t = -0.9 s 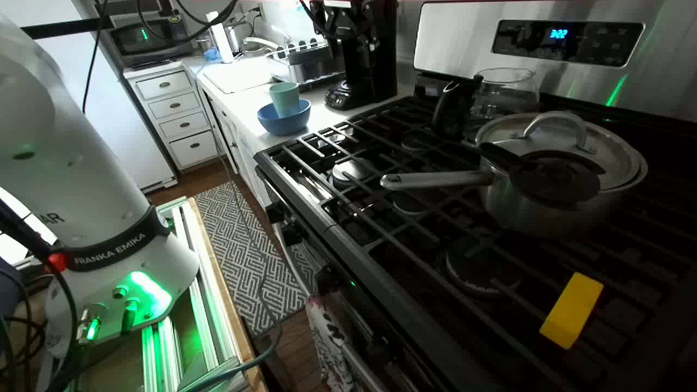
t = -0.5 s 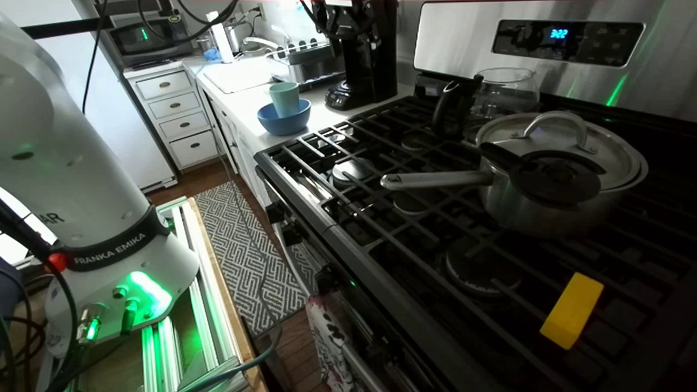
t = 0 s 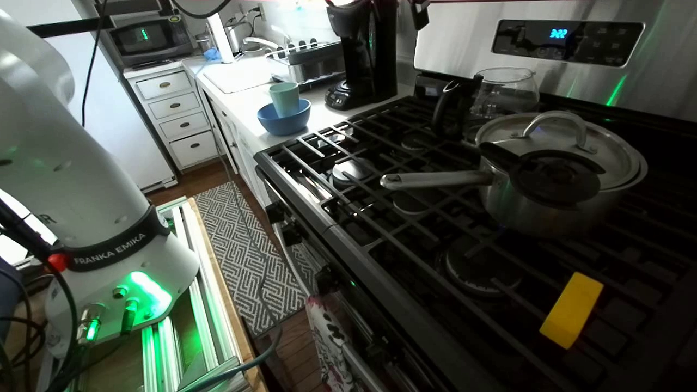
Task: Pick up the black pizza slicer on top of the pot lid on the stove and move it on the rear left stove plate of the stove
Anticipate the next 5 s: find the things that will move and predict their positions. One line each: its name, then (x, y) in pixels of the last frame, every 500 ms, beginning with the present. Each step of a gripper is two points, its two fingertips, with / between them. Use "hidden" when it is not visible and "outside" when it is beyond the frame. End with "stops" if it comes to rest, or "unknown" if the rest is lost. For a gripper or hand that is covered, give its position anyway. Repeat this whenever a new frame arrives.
black pizza slicer: (543, 174) (543, 174) (543, 174) (543, 174) (543, 174) (543, 174) (543, 174) (543, 174) (544, 173) (552, 164) (512, 149)
gripper: (422, 27)/(387, 19) (453, 47)/(421, 32) (453, 66)/(427, 44) (464, 116)/(454, 68) (465, 147)/(463, 96) (463, 152)/(471, 102) (491, 160)/(502, 113) (500, 174)/(508, 132) (497, 176)/(504, 145) (500, 169)/(503, 156) (497, 163)/(499, 151)

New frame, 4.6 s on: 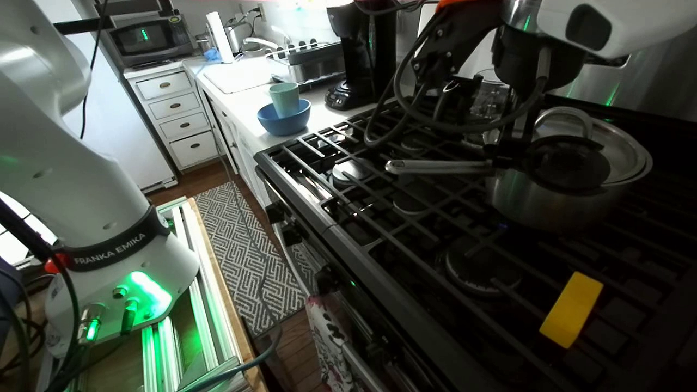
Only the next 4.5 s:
black pizza slicer: (553, 162) (501, 146) (449, 130) (399, 115) (372, 127) (364, 107) (373, 91) (384, 93) (406, 100) (406, 107)
gripper: (500, 168)/(503, 155) (487, 162)/(488, 151) (417, 144)/(413, 137) (378, 131)/(372, 126) (359, 142)/(351, 138) (344, 120)/(333, 118) (367, 90)/(357, 88) (372, 94)/(363, 91) (394, 103)/(387, 99) (391, 111)/(386, 107)

